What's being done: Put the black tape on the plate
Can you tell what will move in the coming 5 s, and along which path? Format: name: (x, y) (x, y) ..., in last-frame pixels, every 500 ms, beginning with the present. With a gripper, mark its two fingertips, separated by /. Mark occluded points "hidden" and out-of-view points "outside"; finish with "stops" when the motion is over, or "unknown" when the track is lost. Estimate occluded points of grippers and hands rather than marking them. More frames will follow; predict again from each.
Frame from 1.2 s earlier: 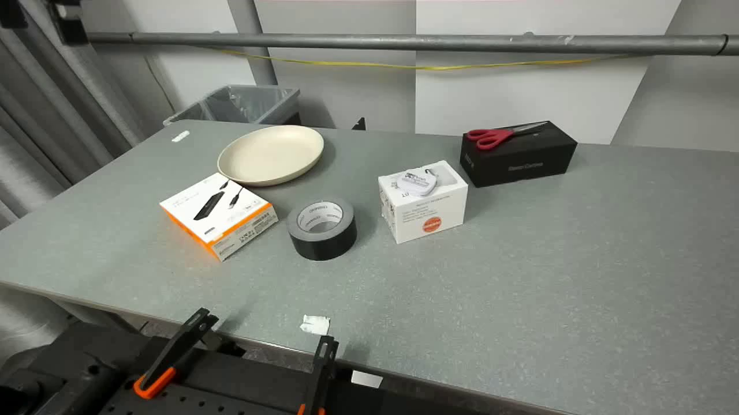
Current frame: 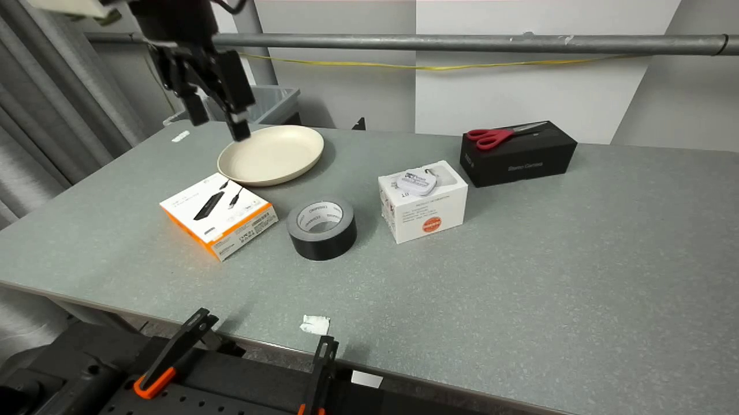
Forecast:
black tape roll: (322, 227) (322, 227) (322, 227) (322, 227) (322, 227) (324, 225) (314, 187) (300, 161) (285, 142) (277, 136) (274, 138)
gripper: (241, 134)/(201, 121) (263, 158)/(228, 142) (306, 179)/(277, 162) (339, 208)/(316, 191) (326, 212)/(306, 195) (317, 216)/(309, 209) (308, 188)/(302, 184) (285, 139)/(277, 135) (282, 138)/(274, 133) (260, 116)/(253, 112) (263, 129)/(256, 124)

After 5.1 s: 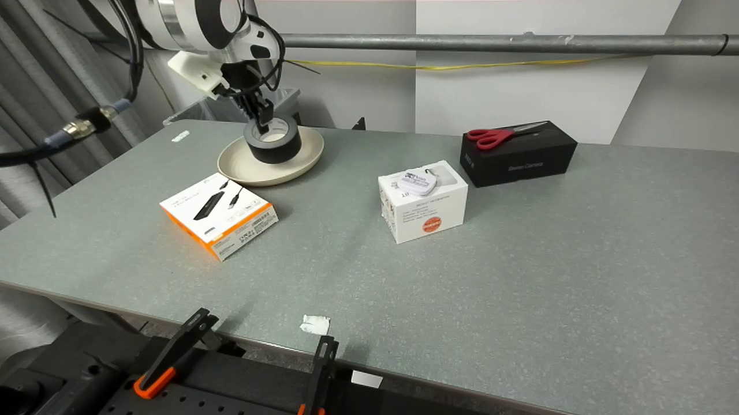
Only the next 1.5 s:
gripper: (264, 131)/(258, 127) (267, 136)/(261, 131) (269, 130)/(252, 117) (270, 128)/(248, 112)

